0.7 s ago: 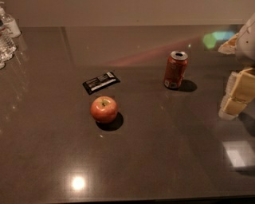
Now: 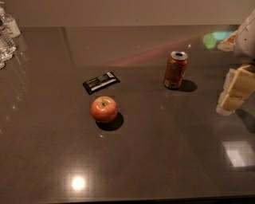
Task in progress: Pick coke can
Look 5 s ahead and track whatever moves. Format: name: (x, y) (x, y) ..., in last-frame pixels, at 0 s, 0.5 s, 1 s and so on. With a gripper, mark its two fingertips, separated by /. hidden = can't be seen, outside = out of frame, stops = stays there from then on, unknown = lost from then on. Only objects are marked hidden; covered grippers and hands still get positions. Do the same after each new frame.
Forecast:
red coke can: (176, 70) (176, 70) (176, 70) (176, 70) (176, 70) (176, 70) (176, 70) (176, 70) (176, 70) (176, 69) (176, 62)
robot gripper: (223, 113)/(219, 47) (217, 104)/(218, 44) (212, 95)/(217, 41) (203, 88)/(213, 41) (195, 85)/(207, 43) (188, 83)/(200, 45) (180, 82)/(193, 48) (175, 81)/(187, 50) (171, 80)/(181, 53) (172, 73)/(179, 60) (172, 66)/(178, 53)

